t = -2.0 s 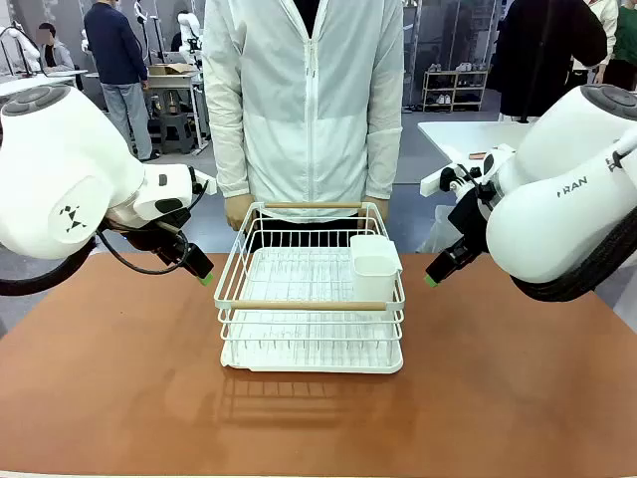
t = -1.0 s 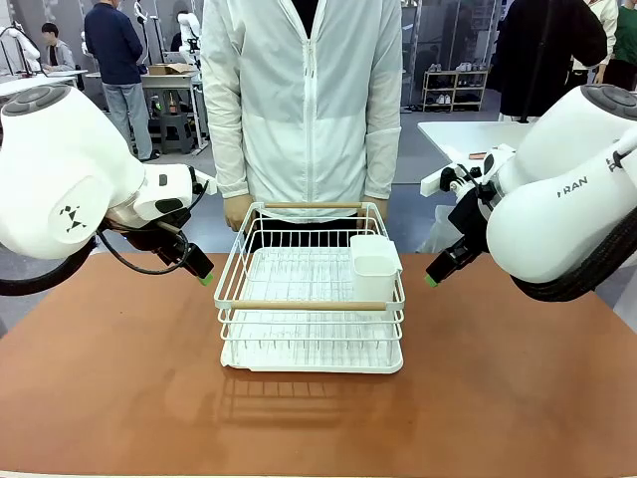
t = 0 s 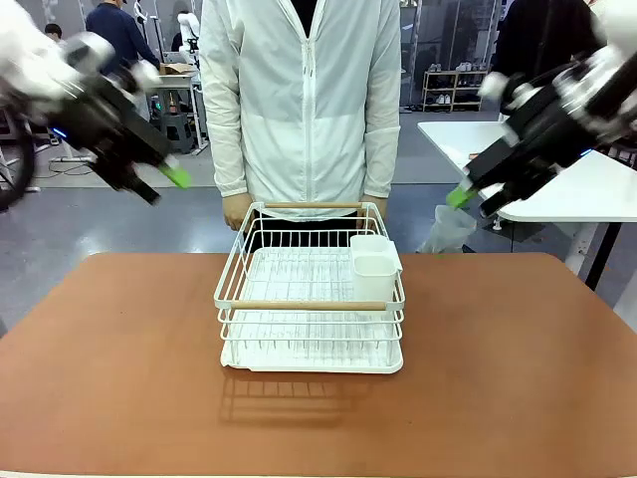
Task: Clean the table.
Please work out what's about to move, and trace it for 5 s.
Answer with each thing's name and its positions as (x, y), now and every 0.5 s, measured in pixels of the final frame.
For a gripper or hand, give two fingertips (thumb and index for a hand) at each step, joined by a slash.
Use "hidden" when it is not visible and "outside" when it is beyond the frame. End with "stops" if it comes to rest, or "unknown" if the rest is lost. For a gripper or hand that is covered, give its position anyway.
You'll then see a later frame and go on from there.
pink lint roller: (499, 153) (499, 153) (499, 153) (499, 153) (499, 153) (499, 153) (506, 135) (406, 130) (350, 121) (425, 132) (488, 159)
hand on the left: (247, 223)/(241, 231) (245, 222)/(240, 230) (244, 223)/(239, 231) (257, 228)/(251, 236) (288, 237)/(282, 245) (349, 221)/(343, 229) (387, 202)/(382, 211) (385, 139)/(398, 141) (340, 123)/(349, 126) (282, 170)/(277, 179) (249, 208)/(244, 218)
hand on the right: (363, 221)/(369, 231) (361, 219)/(366, 229) (356, 218)/(361, 228) (371, 203)/(376, 214) (413, 169)/(421, 178) (462, 152)/(479, 155) (498, 132)/(502, 138) (415, 122)/(408, 134) (365, 105)/(347, 131) (439, 122)/(418, 142) (498, 147)/(483, 165)
robot's left gripper: (189, 192)/(161, 202) (27, 95)/(32, 152) outside outside stops
robot's right gripper: (479, 218)/(447, 213) (585, 197)/(579, 150) outside outside stops

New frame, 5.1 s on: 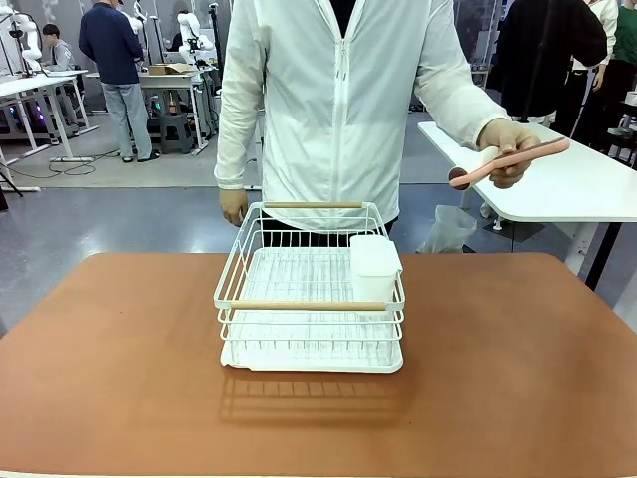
pink lint roller: (499, 164) (504, 170) (487, 162) (482, 163) (487, 165) (490, 166) stops
hand on the left: (244, 214)/(239, 225) (266, 232)/(261, 244) (248, 230)/(242, 240) (241, 232)/(235, 242) stops
hand on the right: (508, 152)/(495, 169) (507, 159)/(494, 177) (491, 150)/(477, 170) (487, 151)/(473, 172) (491, 153)/(477, 173) (495, 154)/(480, 175) (497, 156)/(482, 176) (498, 156)/(484, 177) (458, 182)/(451, 199) (419, 208)/(418, 221) (386, 228)/(391, 240)
robot's right gripper: outside outside (610, 164)/(585, 103) (559, 177)/(535, 120) (527, 181)/(508, 124) (530, 184)/(516, 127) (524, 185)/(513, 136) (517, 168)/(514, 147) stops

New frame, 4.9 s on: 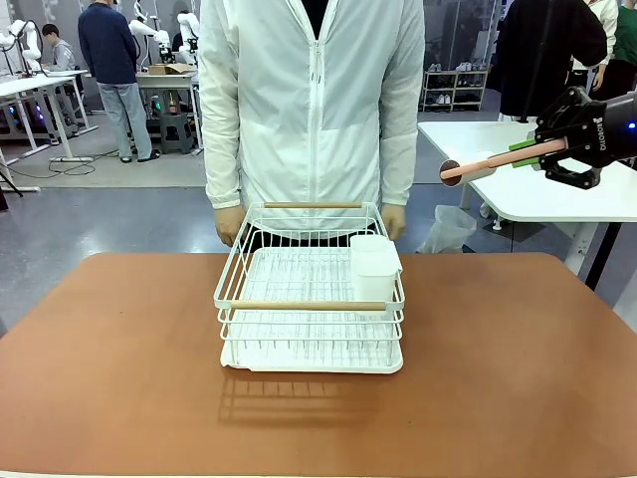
white wire dish rack: (311, 293) (311, 291) (311, 289) (312, 281) (315, 238) (311, 213) (302, 190) (296, 173) (298, 172) (303, 173) (304, 178)
pink lint roller: (493, 163) (493, 163) (493, 163) (493, 163) (493, 163) (493, 163) (493, 163) (485, 169) (443, 208) (394, 281) (396, 279)
hand on the left: (240, 235)/(234, 246) (249, 235)/(237, 247) (259, 235)/(240, 248) (267, 226)/(244, 234) (272, 196)/(250, 214) (281, 180)/(257, 198) (261, 168)/(244, 178) (257, 156)/(243, 166) (266, 153)/(250, 166) stops
hand on the right: (387, 228)/(391, 239) (383, 227)/(393, 243) (379, 227)/(394, 247) (368, 220)/(390, 234) (384, 191)/(397, 207) (379, 179)/(392, 200) (353, 160)/(364, 176) (341, 150)/(352, 166) (350, 152)/(359, 172) (355, 152)/(364, 172) (357, 154)/(366, 173)
robot's right gripper: (517, 164)/(514, 151) (517, 164)/(514, 151) (517, 164)/(515, 151) (517, 164)/(515, 151) (517, 164)/(515, 151) (517, 164)/(515, 151) (517, 164)/(515, 151) (513, 165)/(510, 152) (466, 196)/(460, 187) (416, 268)/(410, 261) (419, 266)/(412, 259)

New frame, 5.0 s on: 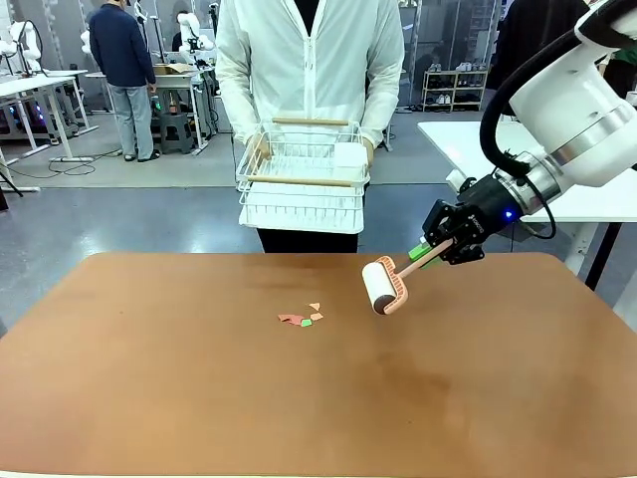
white wire dish rack: (304, 178) (304, 179) (302, 181) (301, 181) (301, 182) (301, 182) (301, 183) (303, 184) (307, 187) (315, 188) (323, 190)
pink lint roller: (396, 279) (385, 290) (373, 300) (363, 302) (338, 305) (277, 310) (264, 304) (315, 263) (500, 247) (536, 266) (540, 256)
colored paper scraps: (303, 317) (303, 317) (303, 317) (303, 317) (303, 317) (261, 307) (245, 301) (291, 264) (475, 259) (512, 279) (515, 269)
hand on the left: (269, 156)/(253, 170) (268, 157)/(252, 171) (266, 158)/(251, 172) (264, 158)/(250, 172) (264, 159)/(250, 172) (264, 160)/(250, 173) (264, 161)/(250, 174) (266, 162)/(252, 175) (269, 163)/(254, 176) (276, 163)/(261, 178) (286, 163)/(271, 179)
hand on the right: (357, 154)/(366, 173) (357, 155)/(366, 174) (356, 156)/(365, 175) (354, 156)/(363, 175) (354, 156)/(363, 175) (354, 157)/(363, 175) (354, 158)/(363, 176) (356, 158)/(365, 176) (361, 158)/(370, 177) (368, 159)/(376, 178) (379, 160)/(389, 180)
robot's right gripper: (419, 266)/(412, 259) (406, 280)/(400, 273) (393, 287)/(388, 280) (385, 297)/(380, 290) (363, 299)/(359, 292) (297, 303)/(292, 295) (280, 301)/(275, 294) (333, 253)/(326, 245) (521, 225)/(510, 220) (559, 241)/(546, 237) (562, 231)/(549, 228)

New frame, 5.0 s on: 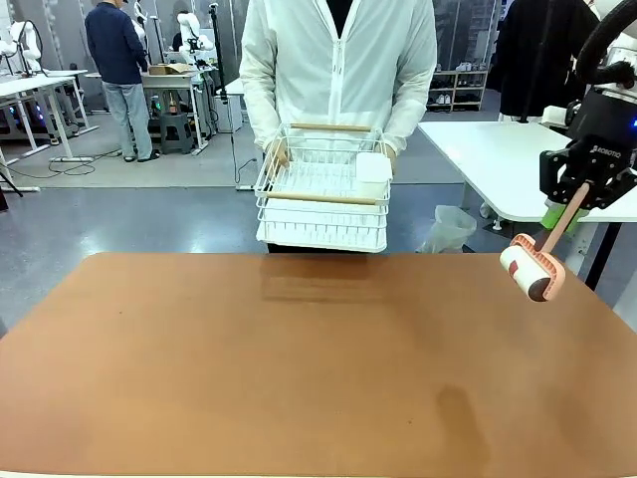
white wire dish rack: (323, 190) (316, 209) (312, 263) (310, 300) stops
pink lint roller: (540, 256) (540, 256) (540, 256) (540, 256) (540, 256) (540, 256) (539, 255) (533, 251) (519, 256) (506, 260) (494, 266)
colored paper scraps: (515, 269) (515, 269) (515, 269) (515, 269) (515, 269) (515, 269) (514, 268) (510, 265) (505, 269) (500, 274) (496, 280)
hand on the left: (286, 163)/(271, 179) (277, 178)/(261, 194) (259, 218)/(240, 230) (235, 248)/(233, 266) (231, 231)/(231, 242) (252, 223)/(246, 234) (265, 233)/(260, 246) (244, 231)/(237, 240) stops
hand on the right: (379, 160)/(389, 180) (377, 174)/(388, 193) (369, 210)/(385, 226) (385, 238)/(398, 254) (388, 229)/(391, 240) (390, 232)/(394, 244) (379, 233)/(383, 244) (379, 233)/(384, 243) (376, 232)/(380, 243) (372, 232)/(377, 242) (369, 231)/(374, 242)
robot's right gripper: (562, 231)/(549, 228) (562, 231)/(549, 228) (562, 231)/(549, 228) (562, 231)/(549, 228) (562, 231)/(549, 228) (562, 231)/(549, 228) (562, 231)/(549, 228) (555, 226)/(541, 221) (506, 207)/(499, 199) (512, 236)/(509, 227) (504, 262)/(501, 253)

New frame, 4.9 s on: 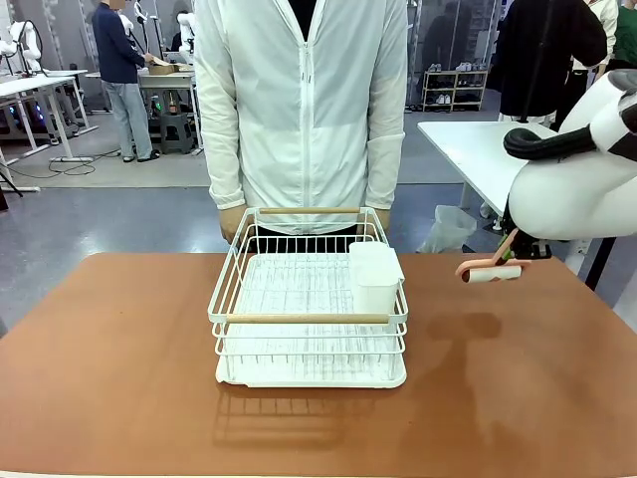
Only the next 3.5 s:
pink lint roller: (495, 264) (490, 276) (486, 289) (485, 302) (492, 316) stops
colored paper scraps: (497, 278) (493, 288) (490, 298) (488, 304) (491, 295) stops
robot's right gripper: (507, 257)/(505, 248) (498, 279)/(496, 270) (504, 295)/(495, 259) (506, 307)/(494, 273) (544, 296)/(521, 259) (550, 292)/(524, 256) stops

